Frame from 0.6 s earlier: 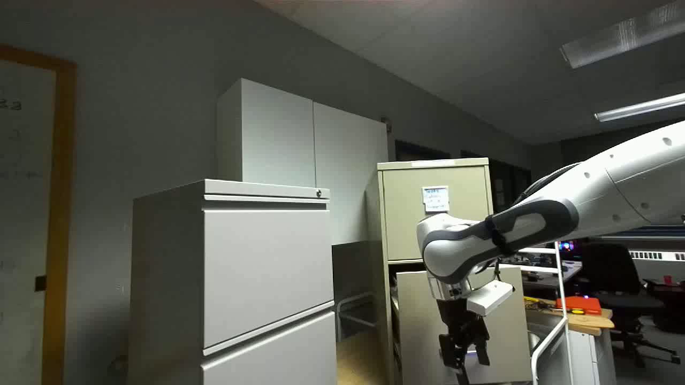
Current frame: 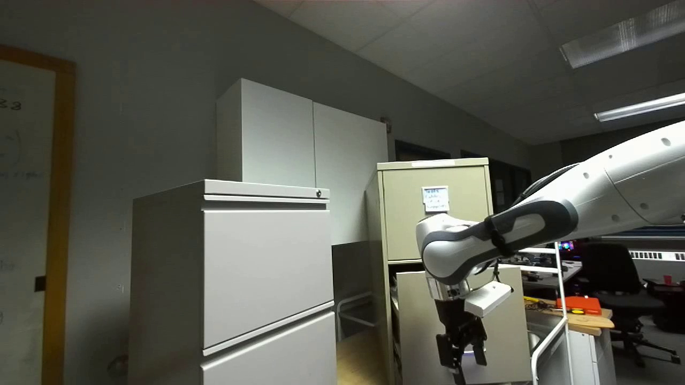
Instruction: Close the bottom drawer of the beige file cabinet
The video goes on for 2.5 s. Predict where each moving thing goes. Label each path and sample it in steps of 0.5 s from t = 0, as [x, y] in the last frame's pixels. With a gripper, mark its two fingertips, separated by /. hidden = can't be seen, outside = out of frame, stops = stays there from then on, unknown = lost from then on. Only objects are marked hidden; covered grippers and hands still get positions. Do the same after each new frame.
beige file cabinet drawer: [462, 326] [462, 326] [462, 326] [458, 323] [450, 316] [445, 311]
gripper: [483, 364]/[464, 383] [438, 355]/[424, 362] [408, 331]/[407, 331] [406, 329]/[405, 329] [410, 317]/[410, 317] [416, 307]/[416, 307]

